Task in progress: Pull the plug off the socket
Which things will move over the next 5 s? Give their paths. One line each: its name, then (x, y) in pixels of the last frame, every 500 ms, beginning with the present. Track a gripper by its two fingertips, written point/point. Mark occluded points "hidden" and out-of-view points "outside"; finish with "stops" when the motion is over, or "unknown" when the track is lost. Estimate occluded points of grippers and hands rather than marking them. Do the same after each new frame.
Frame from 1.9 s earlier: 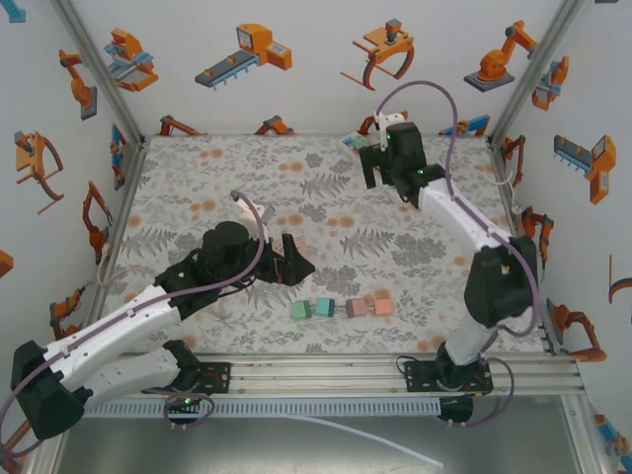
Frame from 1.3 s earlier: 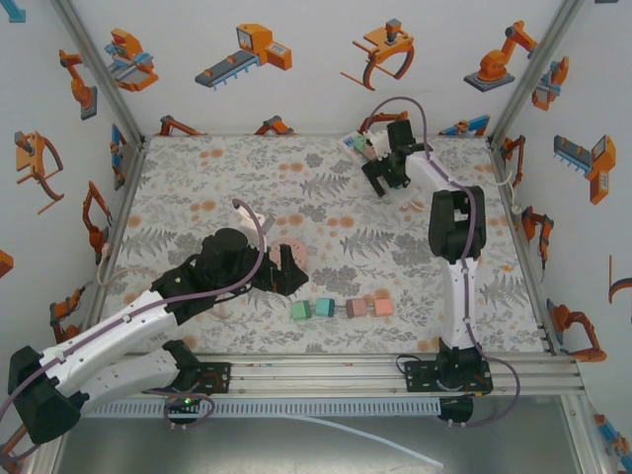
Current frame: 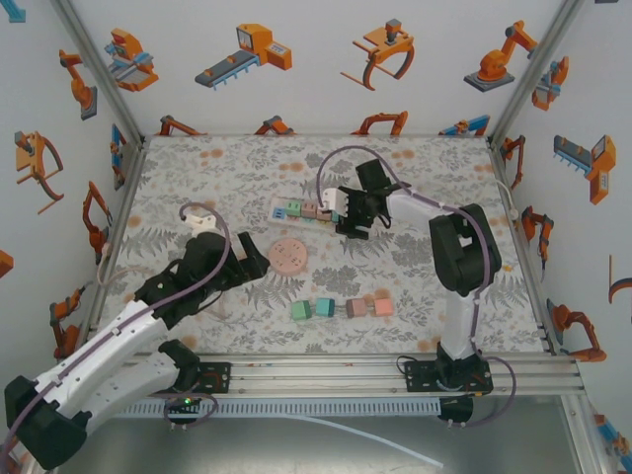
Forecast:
teal plug: hidden hidden hidden (354, 216) (355, 217) (355, 220) (354, 220) (353, 219) (353, 215) (353, 200) (362, 192)
robot's left gripper: (226, 255)/(258, 245) (222, 203)/(250, 190) (248, 189)/(271, 184) (259, 201)/(275, 196) (266, 208)/(276, 205) (264, 209)/(273, 206) (264, 212)/(278, 206) (265, 210)/(274, 206) (262, 209)/(274, 204) (264, 208)/(277, 203) (265, 176)/(283, 174)
robot's right gripper: (337, 230)/(339, 208) (334, 222)/(341, 191) (342, 203)/(357, 172) (349, 221)/(357, 199) (348, 218)/(352, 202) (344, 223)/(345, 212) (344, 223)/(345, 212) (341, 220)/(343, 210) (340, 215)/(342, 206) (338, 204)/(341, 194) (356, 171)/(365, 166)

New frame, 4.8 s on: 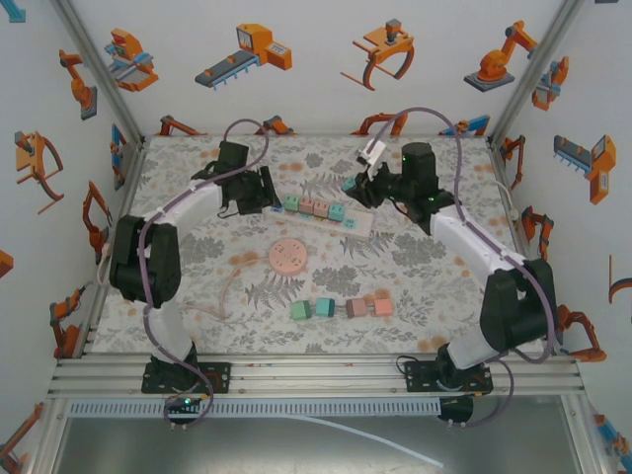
teal plug: (351, 186) (377, 204) (382, 257) (381, 269) (380, 281) stops
robot's left gripper: (260, 195)/(277, 191) (285, 178)/(301, 189) (317, 220)/(317, 256) (321, 236)/(316, 273) (319, 231)/(317, 268) (303, 209)/(315, 243) (259, 177)/(289, 191) (240, 194)/(271, 187) (247, 210)/(272, 201) stops
robot's right gripper: (343, 180)/(349, 171) (383, 189)/(390, 191) (390, 239)/(396, 245) (381, 266)/(387, 272) (385, 267)/(398, 278) (400, 223)/(419, 229) (372, 184)/(396, 170) (339, 165)/(356, 148) (326, 203)/(337, 184) (322, 208)/(328, 194) (322, 212)/(325, 203)

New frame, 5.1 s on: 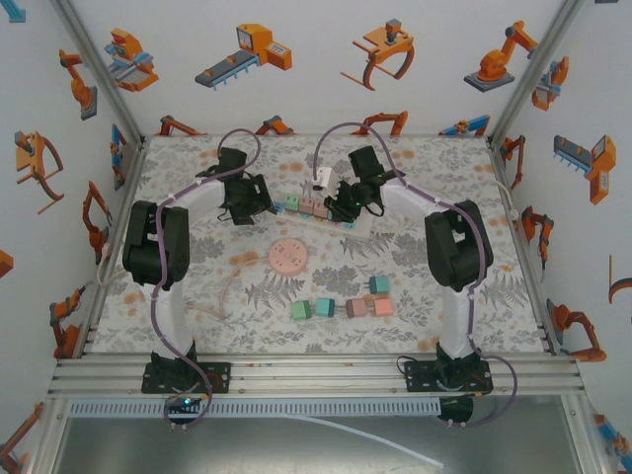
teal plug: (336, 212) (335, 212) (334, 212) (336, 209) (342, 195) (347, 180) (358, 231) (347, 271) (348, 281) (352, 285) (356, 289)
robot's left gripper: (251, 209)/(269, 201) (251, 208)/(269, 200) (254, 208)/(272, 201) (261, 205)/(278, 199) (255, 206)/(273, 199) (264, 180)/(283, 175) (299, 196)/(309, 215) (307, 229)/(305, 264) (308, 231)/(305, 267) (310, 229)/(308, 266) (308, 227)/(309, 263)
robot's right gripper: (322, 212)/(325, 203) (322, 210)/(324, 202) (320, 213)/(323, 204) (322, 208)/(325, 200) (320, 189)/(324, 180) (341, 164)/(350, 160) (360, 214)/(368, 214) (346, 255)/(353, 256) (343, 266)/(352, 266) (346, 270)/(358, 272) (353, 269)/(369, 271)

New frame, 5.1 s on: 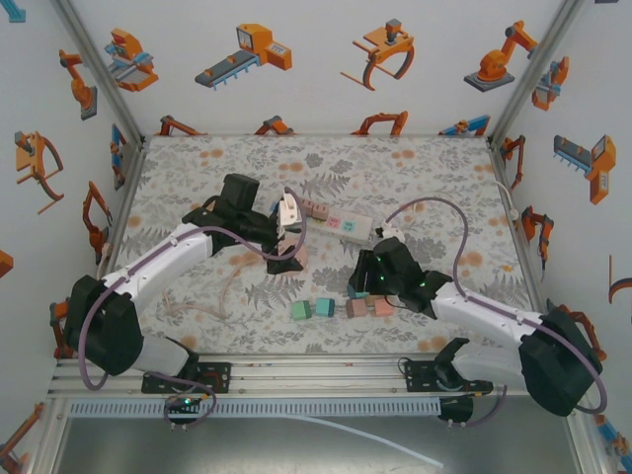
pink plug: (320, 211) (320, 211) (320, 211) (320, 211) (320, 211) (319, 211) (317, 209) (315, 201) (320, 193) (329, 216) (327, 262)
robot's left gripper: (308, 226)/(309, 261) (293, 197)/(311, 227) (250, 188)/(280, 188) (241, 199)/(267, 189) (247, 209)/(270, 199) (250, 209)/(270, 200) (249, 208)/(268, 199) (251, 207)/(267, 199) (246, 207)/(265, 199) (268, 171)/(289, 180) (303, 228)/(305, 263)
robot's right gripper: (354, 264)/(370, 266) (342, 223)/(359, 214) (308, 200)/(323, 179) (302, 205)/(314, 187) (307, 209)/(314, 199) (306, 210)/(311, 201) (302, 212)/(307, 204) (302, 203)/(306, 194) (307, 174)/(315, 166) (335, 200)/(343, 201) (325, 250)/(332, 253)

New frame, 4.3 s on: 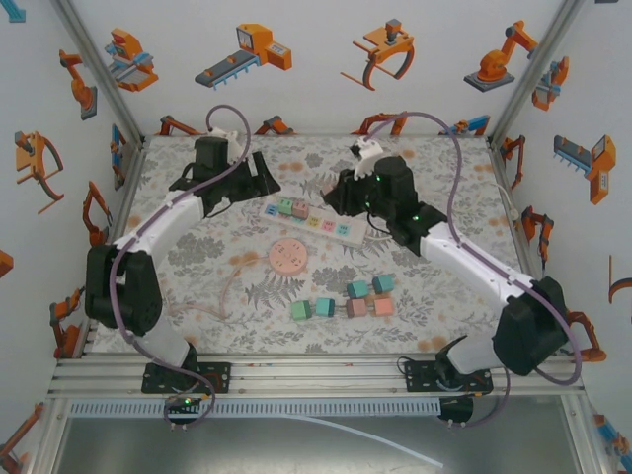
pink plug: (331, 196) (328, 247) (327, 276) (328, 289) stops
robot's left gripper: (254, 178)/(274, 173) (300, 213)/(308, 245) (306, 236)/(302, 273) (306, 241)/(301, 278) (306, 240)/(301, 277) (306, 234)/(302, 271) (290, 200)/(303, 233) (243, 174)/(271, 181) (229, 191)/(256, 185) (237, 204)/(259, 193) (247, 209)/(268, 199)
robot's right gripper: (327, 180)/(336, 177) (331, 228)/(339, 231) (322, 263)/(330, 266) (328, 275)/(336, 277) (328, 273)/(339, 277) (335, 266)/(347, 270) (341, 224)/(355, 220) (308, 197)/(327, 176) (285, 191)/(300, 171) (287, 205)/(296, 192) (286, 205)/(292, 197)

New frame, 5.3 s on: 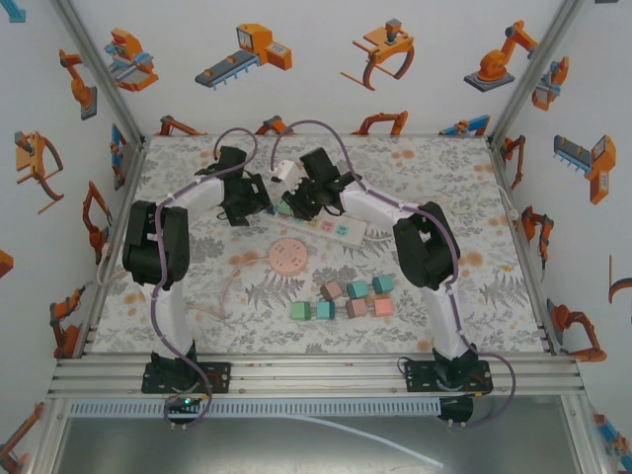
pink plug: (299, 209) (299, 209) (299, 201) (303, 193) (308, 187) (306, 237) (306, 279) (310, 289) stops
robot's left gripper: (246, 210)/(266, 201) (246, 210)/(265, 202) (246, 211)/(265, 202) (245, 211)/(265, 202) (242, 180)/(262, 172) (277, 177)/(294, 192) (281, 208)/(289, 244) (282, 217)/(284, 254) (283, 220)/(284, 257) (280, 212)/(285, 250) (266, 186)/(285, 220)
robot's right gripper: (285, 205)/(290, 197) (285, 206)/(290, 198) (287, 204)/(292, 197) (287, 178)/(293, 170) (308, 170)/(317, 166) (323, 222)/(330, 223) (300, 265)/(308, 267) (309, 274)/(317, 275) (308, 276)/(320, 277) (310, 251)/(324, 249) (316, 210)/(333, 200)

